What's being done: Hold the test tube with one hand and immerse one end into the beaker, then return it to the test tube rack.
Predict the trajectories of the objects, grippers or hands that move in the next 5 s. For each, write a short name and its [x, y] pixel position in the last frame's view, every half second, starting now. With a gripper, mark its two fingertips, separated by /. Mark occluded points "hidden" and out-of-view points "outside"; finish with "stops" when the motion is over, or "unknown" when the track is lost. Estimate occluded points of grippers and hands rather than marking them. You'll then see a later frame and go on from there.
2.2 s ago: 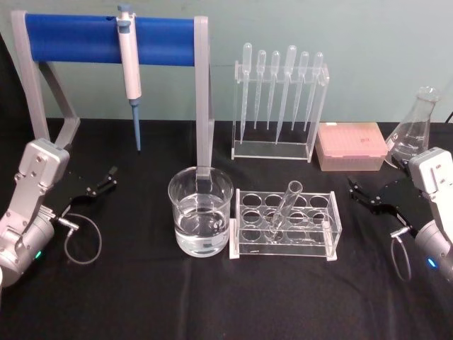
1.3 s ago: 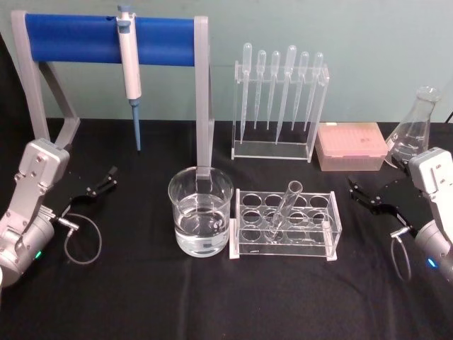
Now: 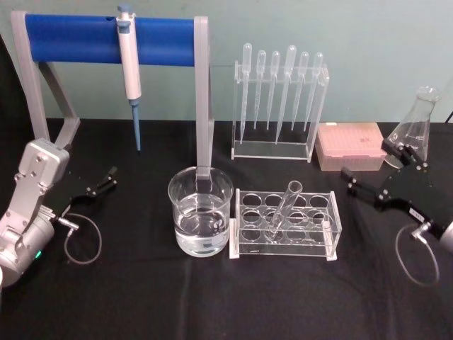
glass test tube: [284, 211] [284, 211] [284, 211] [284, 211] [284, 211] [284, 211] [285, 210] [287, 207] [290, 189] [294, 161] [302, 148]
robot's right gripper: [344, 177]/[382, 149] [318, 220]/[346, 184] [298, 229]/[320, 191] [281, 224]/[301, 186] [268, 219]/[288, 180] [270, 215]/[286, 183] [275, 206]/[282, 191] [278, 203]/[283, 193] [281, 182]/[286, 171] [283, 152]/[287, 140] [291, 137]/[294, 125]

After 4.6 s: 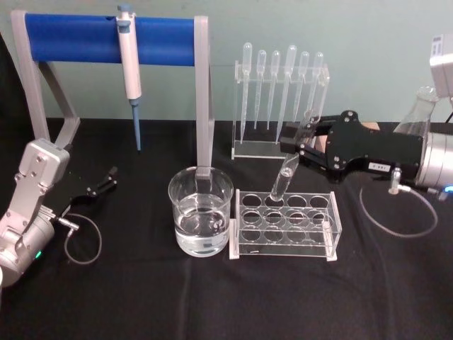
glass test tube: [295, 156] [304, 146] stops
robot's right gripper: [284, 147]/[288, 135] [292, 137]/[295, 125] stops

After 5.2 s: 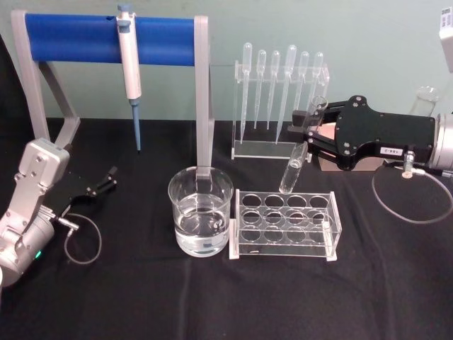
glass test tube: [304, 145] [304, 145] [304, 145] [304, 145] [304, 145] [304, 145] [303, 144] [272, 132] [231, 135] [215, 163] [212, 185]
robot's right gripper: [292, 136]/[296, 124] [292, 136]/[296, 124] [292, 136]/[296, 124] [292, 136]/[296, 124] [292, 136]/[296, 124] [292, 136]/[296, 124] [292, 136]/[296, 124] [267, 119]/[270, 107] [212, 120]/[215, 108] [203, 157]/[206, 145] [198, 180]/[200, 169]

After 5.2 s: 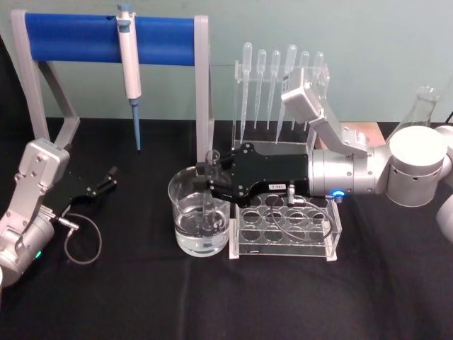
robot's right gripper: [198, 185]/[201, 174] [198, 191]/[201, 181] stops

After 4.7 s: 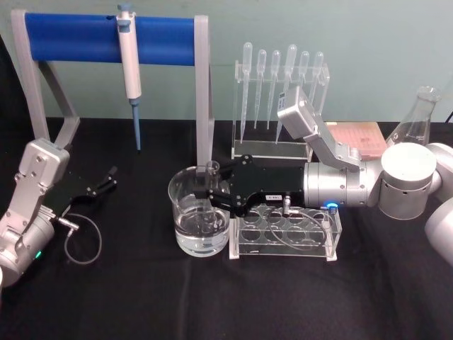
glass test tube: [210, 198] [210, 198] [210, 198] [210, 198] [210, 198] [210, 198] [209, 191] [210, 164] [236, 132] [287, 155] [301, 180]
robot's right gripper: [198, 194]/[201, 184] [198, 194]/[201, 184] [198, 194]/[201, 184] [198, 194]/[201, 184] [198, 194]/[201, 184] [198, 194]/[201, 184] [197, 190]/[200, 179] [199, 156]/[201, 145] [220, 119]/[224, 106] [277, 151]/[280, 138] [290, 174]/[294, 162]

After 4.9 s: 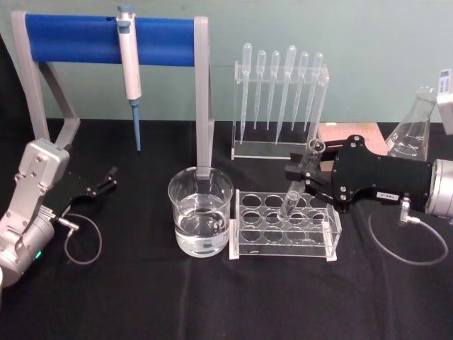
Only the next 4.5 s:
glass test tube: [302, 180] [300, 183] [295, 191] [290, 199] [286, 206] [286, 208] stops
robot's right gripper: [290, 174]/[294, 161] [289, 177]/[293, 165] [285, 180]/[290, 169] [280, 194]/[284, 183] [277, 200]/[281, 189] [272, 207]/[282, 180] [286, 168]/[313, 124] [341, 149]/[386, 130] [346, 175]/[391, 162] [345, 174]/[391, 162]

